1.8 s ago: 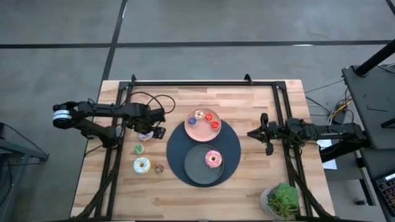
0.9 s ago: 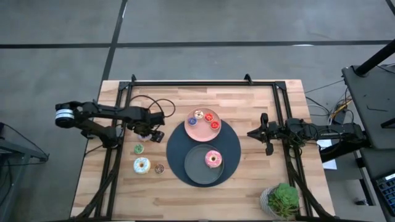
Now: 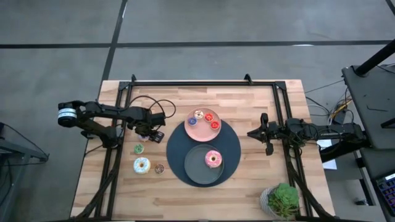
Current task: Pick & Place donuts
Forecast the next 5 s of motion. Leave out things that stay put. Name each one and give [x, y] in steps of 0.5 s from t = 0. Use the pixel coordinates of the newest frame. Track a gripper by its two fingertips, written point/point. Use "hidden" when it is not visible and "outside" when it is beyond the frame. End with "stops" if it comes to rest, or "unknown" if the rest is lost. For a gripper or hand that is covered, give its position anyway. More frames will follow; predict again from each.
left gripper: [143, 137]/[149, 128] [143, 136]/[149, 129] [144, 135]/[148, 129] [144, 135]/[148, 129] [144, 135]/[148, 129] [150, 132]/[154, 127] [159, 129]/[164, 124] [169, 126]/[173, 121] [177, 131]/[182, 127] [185, 136]/[191, 133] [188, 149]/[194, 147]

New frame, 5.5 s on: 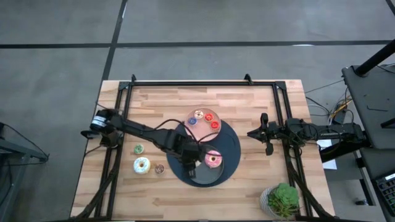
purple frosted donut: [193, 160] [199, 165] [204, 170] [204, 172] stops
left gripper: [191, 160]/[197, 159] [196, 165]/[203, 164] [201, 170]/[208, 169] [202, 171]/[209, 170] [202, 172]/[208, 171] [201, 172]/[208, 171] [201, 173]/[207, 171] [200, 173]/[208, 171] [199, 173]/[209, 171] stops

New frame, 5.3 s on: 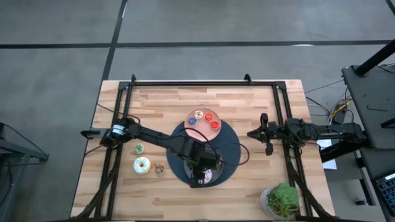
left gripper: [196, 170]/[208, 169] [188, 165]/[199, 165] [175, 159]/[186, 159] [159, 149]/[170, 146] [154, 142]/[162, 135] [149, 144]/[155, 136] [141, 147]/[146, 137] [136, 149]/[140, 139] [135, 150]/[140, 141] stops

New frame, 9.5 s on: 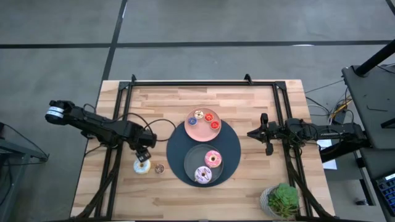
left gripper: [136, 148]/[144, 144] [147, 141]/[156, 138] [169, 131]/[177, 128] [184, 126]/[192, 123] [195, 125]/[203, 122] [201, 127]/[209, 124] [201, 130]/[209, 127] [202, 132]/[210, 130] stops

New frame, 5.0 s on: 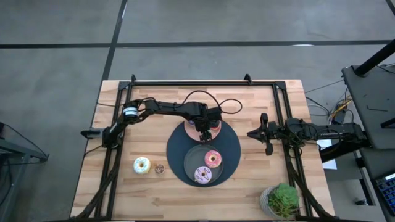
left gripper: [201, 135]/[212, 131] [200, 133]/[212, 129] [200, 125]/[212, 122] [189, 132]/[201, 129] [176, 139]/[187, 136] [154, 148]/[165, 144] [146, 155]/[155, 148] [144, 160]/[152, 152] [143, 164]/[151, 156] [141, 168]/[149, 159] [141, 169]/[148, 160]

